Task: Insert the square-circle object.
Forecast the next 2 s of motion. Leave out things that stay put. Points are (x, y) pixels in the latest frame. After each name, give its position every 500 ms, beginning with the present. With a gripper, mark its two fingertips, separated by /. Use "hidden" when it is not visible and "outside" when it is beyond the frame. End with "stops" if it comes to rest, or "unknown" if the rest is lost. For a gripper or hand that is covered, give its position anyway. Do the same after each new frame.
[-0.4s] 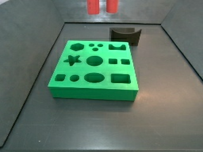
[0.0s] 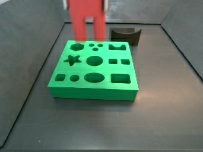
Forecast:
red square-circle peg: (87, 13) (68, 41) (64, 53) (61, 61) (61, 66)
robot gripper: (66, 10)/(106, 12) (53, 41)/(84, 44) (49, 53)/(79, 56) (46, 61)/(76, 64) (47, 65)/(76, 69)

